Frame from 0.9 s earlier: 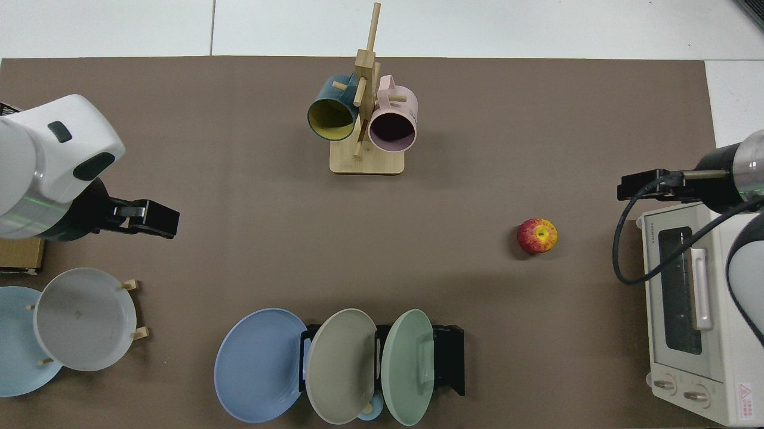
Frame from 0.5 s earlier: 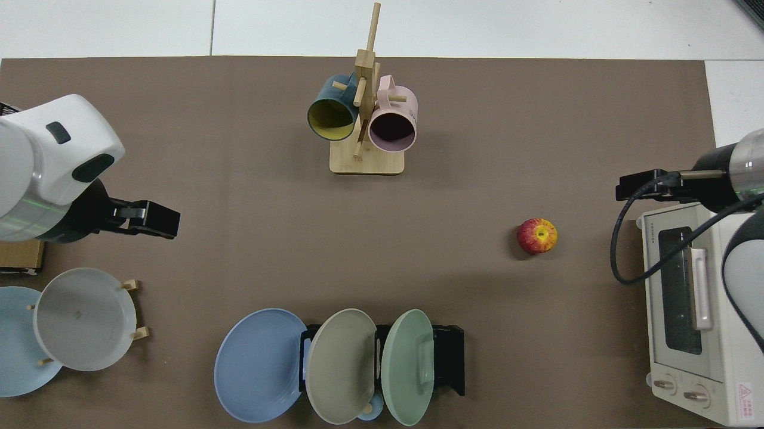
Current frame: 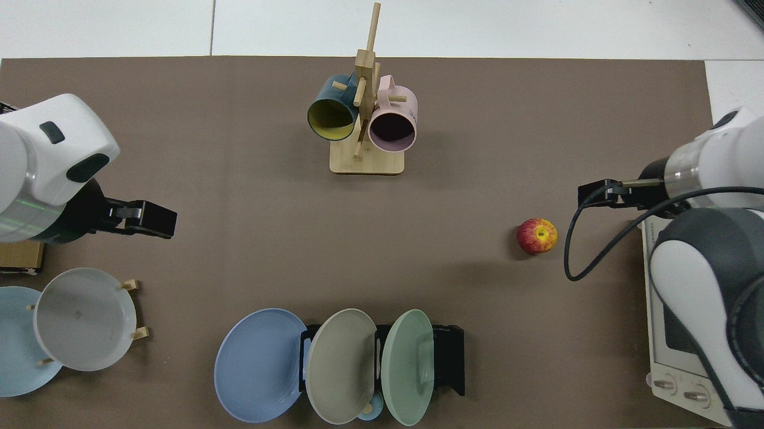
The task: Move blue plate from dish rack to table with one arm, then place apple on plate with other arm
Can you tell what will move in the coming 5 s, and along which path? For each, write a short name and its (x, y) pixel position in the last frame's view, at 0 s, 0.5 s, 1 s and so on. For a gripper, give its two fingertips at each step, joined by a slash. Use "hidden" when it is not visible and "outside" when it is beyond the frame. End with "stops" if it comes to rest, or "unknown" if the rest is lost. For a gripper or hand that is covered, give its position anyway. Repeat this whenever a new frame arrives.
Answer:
blue plate: (261, 365) (261, 365) (261, 365) (261, 365) (261, 365) (246, 357) (237, 310) (272, 256) (327, 250) (354, 249) (356, 249)
red apple: (537, 236) (537, 236) (537, 236) (537, 236) (553, 225) (590, 209) (610, 211) (611, 213) (601, 217) (573, 221) (498, 227)
robot's left gripper: (167, 231)/(97, 227) (170, 248)/(101, 244) (205, 313)/(144, 307) (238, 350)/(188, 341) (249, 362)/(206, 353) (218, 349)/(214, 348) (178, 315)/(172, 314) (232, 248)/(228, 248) (296, 241)/(293, 242) (321, 248)/(304, 250) (274, 250)/(239, 248)
robot's right gripper: (639, 204)/(584, 203) (585, 208)/(537, 206) (564, 227)/(521, 225) (551, 238)/(516, 237) (564, 230)/(529, 229) (605, 208)/(563, 208) (630, 211)/(584, 211) (629, 212)/(583, 213) (614, 217)/(571, 219) (594, 222)/(552, 225) (511, 224)/(472, 228)

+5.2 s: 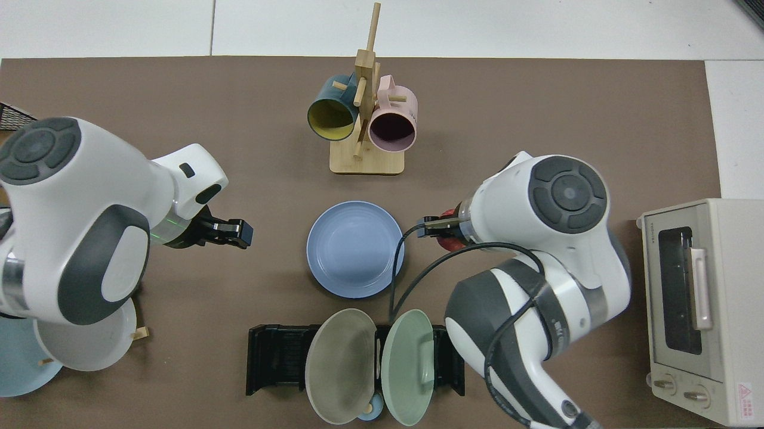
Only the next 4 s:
red apple: (457, 231) (374, 239) (355, 244) (346, 245) stops
robot's left gripper: (245, 244)/(207, 241) (188, 228)/(135, 222) (185, 226)/(120, 217) (178, 225)/(112, 216) stops
robot's right gripper: (475, 230)/(435, 232) (390, 237)/(354, 235) (374, 242)/(341, 242) (370, 245)/(327, 246) (412, 200)/(363, 203) (537, 173)/(484, 174) (649, 185)/(591, 184) (712, 197)/(648, 198) (709, 205)/(647, 205)

